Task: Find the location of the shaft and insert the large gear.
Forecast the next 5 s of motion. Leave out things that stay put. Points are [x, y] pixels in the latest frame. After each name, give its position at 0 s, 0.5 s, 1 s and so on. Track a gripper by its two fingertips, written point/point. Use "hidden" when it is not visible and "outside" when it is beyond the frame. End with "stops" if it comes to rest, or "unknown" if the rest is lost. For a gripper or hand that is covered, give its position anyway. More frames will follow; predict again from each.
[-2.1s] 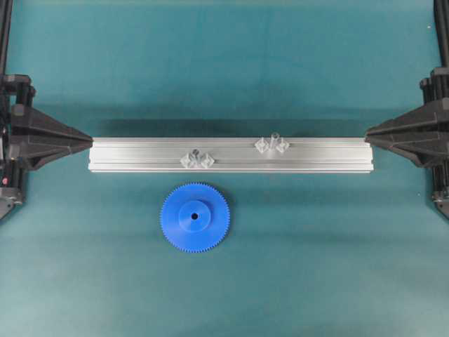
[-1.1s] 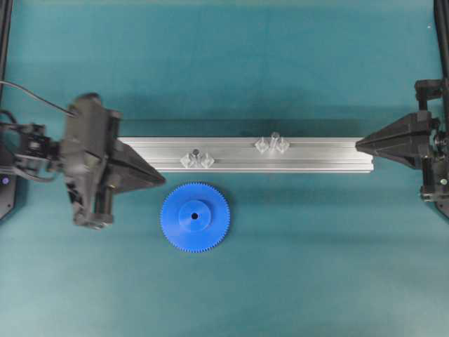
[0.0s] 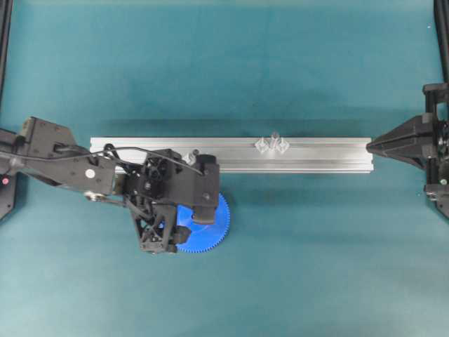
large blue gear: [195, 217] [195, 217] [195, 217] [195, 217] [195, 217] [204, 215] [226, 188] [252, 148] [273, 142] [280, 141] [279, 139]
left gripper: [196, 199]/[191, 232] [197, 198]/[192, 236] [198, 197]/[194, 237] [198, 198]/[195, 236] [198, 199]/[195, 236] [206, 199]/[204, 232] [228, 172]/[226, 204] [254, 132]/[253, 165] [274, 126]/[273, 159] [281, 126]/[280, 157] [281, 124]/[281, 154]
right gripper: [367, 145]/[367, 150] [367, 145]/[367, 150] [368, 145]/[368, 150] [369, 146]/[369, 150] [370, 146]/[370, 150] [371, 146]/[371, 151] [372, 146]/[372, 150] [374, 144]/[374, 149] [376, 144]/[376, 149] stops

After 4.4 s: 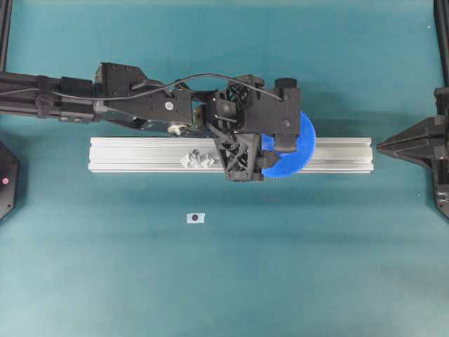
large blue gear: [280, 142] [279, 140] [278, 138] [278, 136] [277, 136] [274, 136] [268, 136] [278, 136] [278, 136] [276, 139] [273, 141]
left gripper: [281, 126]/[280, 157] [281, 124]/[281, 155] [281, 122]/[282, 152] [281, 121]/[282, 150] [279, 120]/[279, 150] [274, 120]/[272, 149] [271, 119]/[270, 148] [279, 119]/[277, 147] [282, 119]/[281, 147] stops

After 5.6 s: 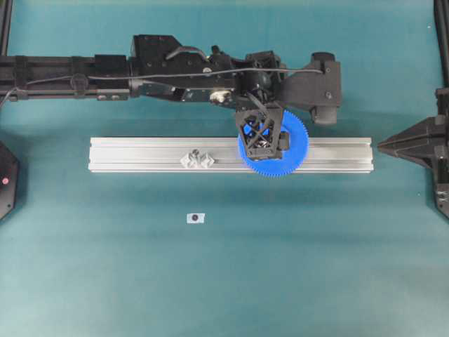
left gripper: [284, 111]/[286, 145] [279, 104]/[277, 145] [255, 112]/[254, 156] [221, 123]/[224, 164] [189, 130]/[193, 170] [179, 131]/[182, 171] [181, 129]/[183, 170] stops

